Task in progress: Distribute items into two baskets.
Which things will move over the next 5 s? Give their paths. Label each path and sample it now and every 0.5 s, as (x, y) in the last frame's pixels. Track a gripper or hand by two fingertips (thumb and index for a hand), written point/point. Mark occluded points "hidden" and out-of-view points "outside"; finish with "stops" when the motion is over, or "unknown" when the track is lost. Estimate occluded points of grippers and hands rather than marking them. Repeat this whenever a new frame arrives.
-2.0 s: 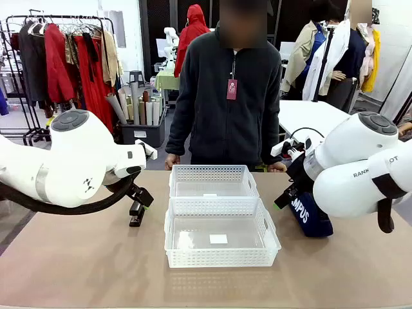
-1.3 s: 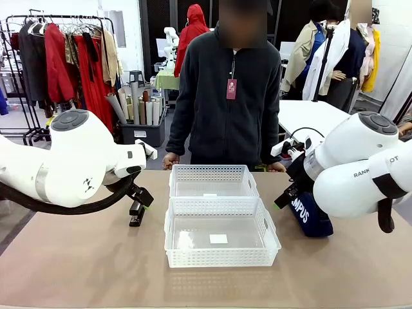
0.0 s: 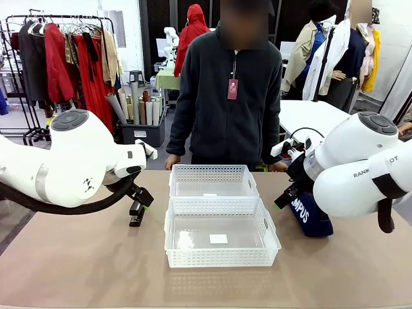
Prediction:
hand on the left: (177, 166)/(172, 170) (180, 167)/(176, 172) (187, 168)/(183, 174) (183, 167)/(180, 174) (178, 168)/(175, 174) (175, 168)/(172, 174) (173, 168)/(171, 174) (173, 168)/(171, 174) (175, 168)/(172, 174) (179, 168)/(176, 174) (180, 168)/(177, 175)
hand on the right: (270, 167)/(276, 171) (268, 169)/(273, 173) (256, 172)/(259, 177) (250, 171)/(254, 176) (246, 170)/(248, 176) (242, 170)/(244, 177) (240, 171)/(243, 177) (241, 171)/(243, 177) (243, 170)/(246, 177) (248, 170)/(251, 177) (250, 171)/(253, 177)
robot's left gripper: (147, 206)/(126, 193) (147, 206)/(126, 193) (148, 204)/(127, 190) (157, 192)/(134, 184) (161, 175)/(141, 176) (160, 176)/(140, 177) (165, 159)/(146, 169) (159, 98)/(152, 125) (145, 91)/(143, 120) (147, 93)/(144, 121) (149, 88)/(147, 118)
robot's right gripper: (294, 192)/(276, 206) (294, 192)/(276, 206) (290, 187)/(271, 200) (286, 178)/(266, 182) (292, 175)/(274, 168) (290, 176)/(273, 169) (279, 161)/(268, 141) (282, 132)/(277, 103) (287, 123)/(288, 93) (287, 122)/(290, 92) (286, 120)/(289, 90)

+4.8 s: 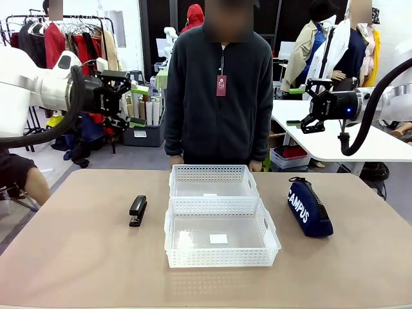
hand on the left: (182, 167)/(179, 174) (178, 169)/(174, 176) (178, 170)/(174, 176) (178, 171)/(174, 176) (177, 171)/(173, 176) (170, 171)/(166, 177) (169, 172)/(166, 178) (172, 171)/(170, 177) (176, 170)/(174, 176) stops
hand on the right: (250, 170)/(254, 176) (248, 172)/(251, 178) (248, 172)/(250, 178) (252, 167)/(255, 172) (271, 134)/(277, 136) (282, 140)/(296, 156) (283, 147)/(298, 166) stops
robot's left gripper: (148, 93)/(145, 122) (145, 74)/(145, 107) (141, 68)/(142, 102) stops
robot's right gripper: (287, 122)/(290, 92) (285, 111)/(290, 80) (286, 97)/(292, 64) (286, 99)/(292, 66) (286, 98)/(292, 66) (286, 98)/(292, 66) (286, 98)/(292, 66) (286, 98)/(292, 66) (286, 98)/(292, 66) (292, 107)/(291, 76) (307, 126)/(287, 108)

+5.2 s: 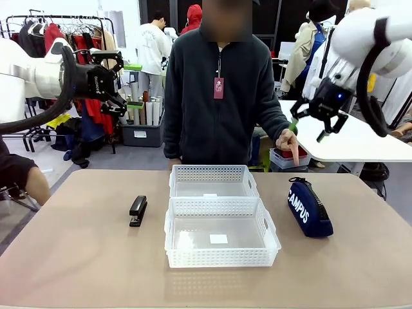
navy CAMPUS pencil case: (310, 209) (310, 209) (310, 209) (310, 209) (310, 209) (310, 209) (312, 209) (319, 195) (314, 153) (311, 132) (308, 112)
hand on the right: (283, 145)/(297, 165) (283, 145)/(296, 165) (282, 145)/(296, 165) (281, 147)/(295, 166) (282, 147)/(295, 168) (282, 148)/(295, 168) (281, 145)/(294, 166) (268, 158)/(271, 163) (249, 170)/(252, 176) stops
robot's right gripper: (316, 140)/(291, 128) (327, 156)/(299, 153) (328, 160)/(301, 157) (327, 185)/(299, 183) (320, 197)/(293, 195) (317, 200)/(298, 199) (312, 199)/(305, 199) (316, 186)/(313, 186) (314, 144)/(311, 143) (307, 106)/(304, 106) (309, 93)/(306, 92)

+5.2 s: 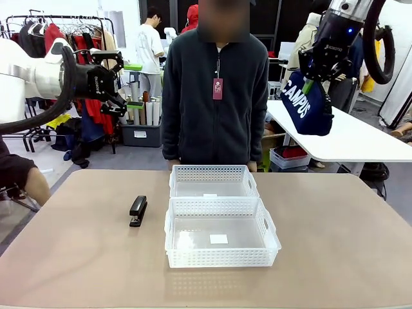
navy CAMPUS pencil case: (307, 104) (307, 104) (307, 104) (307, 104) (307, 104) (305, 108) (295, 111) (274, 108) (255, 111) (240, 123) (229, 134)
hand on the left: (178, 171)/(176, 176) (177, 171)/(175, 176) (176, 171)/(173, 176) (171, 171)/(168, 176) (169, 171)/(166, 177) (172, 170)/(169, 176) (177, 168)/(174, 175) (178, 168)/(175, 174) (178, 165)/(174, 171) (177, 159)/(173, 162) (191, 125)/(174, 121)
hand on the right: (248, 171)/(251, 176) (248, 153)/(251, 157) (247, 131)/(251, 134) (222, 135)/(224, 147) (219, 143)/(222, 163) (223, 141)/(226, 161) (226, 138)/(229, 158) (227, 137)/(230, 157) (231, 144)/(234, 160) (239, 163)/(243, 167) (241, 167)/(244, 173)
robot's right gripper: (309, 93)/(306, 92) (309, 94)/(305, 93) (309, 94)/(305, 93) (309, 94)/(305, 93) (309, 94)/(305, 93) (307, 96)/(304, 95) (296, 104)/(294, 104) (276, 100)/(274, 100) (256, 101)/(255, 102) (243, 115)/(242, 117) (230, 129)/(230, 130)

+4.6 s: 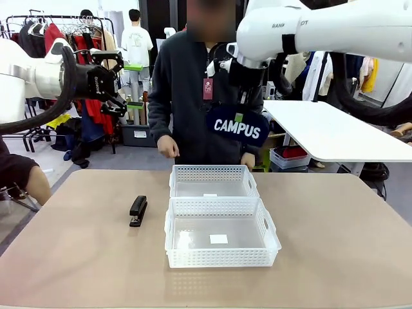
navy CAMPUS pencil case: (238, 126) (227, 136) (218, 147) (218, 148) (217, 148) (217, 148) (217, 148) (217, 148) (217, 148) (219, 162) (221, 176)
hand on the left: (178, 154)/(174, 157) (194, 118)/(174, 111) (193, 118)/(171, 112) (193, 119)/(171, 114) (192, 117)/(171, 113) (191, 113)/(171, 110) (191, 148)/(192, 165) (185, 151)/(183, 169) (183, 151)/(182, 170) (185, 151)/(182, 170) (186, 150)/(183, 169)
robot's right gripper: (239, 119)/(238, 120) (229, 130)/(228, 132) (220, 139)/(219, 141) (219, 141)/(219, 142) (219, 141)/(219, 142) (219, 141)/(219, 142) (219, 141)/(219, 142) (219, 141)/(219, 142) (219, 141)/(219, 142) (220, 156)/(220, 158) (223, 170)/(223, 172)

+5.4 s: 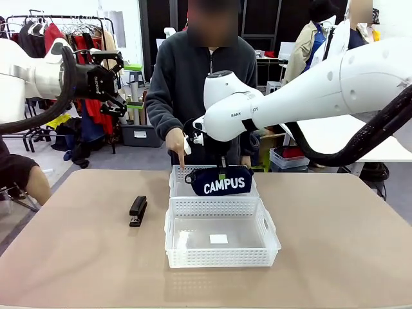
hand on the left: (185, 151)/(183, 170) (184, 151)/(182, 170) (184, 151)/(182, 170) (180, 145)/(177, 155) (173, 159)/(170, 164) (170, 170)/(166, 176) (171, 172)/(168, 178) (175, 171)/(172, 177) (179, 170)/(176, 177) stops
robot's right gripper: (222, 175)/(223, 177) (218, 180)/(218, 182) (216, 180)/(216, 184) (216, 174)/(215, 186) (218, 166)/(216, 181) (217, 162)/(214, 175) (218, 164)/(215, 178) (223, 152)/(216, 161) (236, 139)/(224, 138) (246, 133)/(231, 128) (244, 135)/(230, 130)

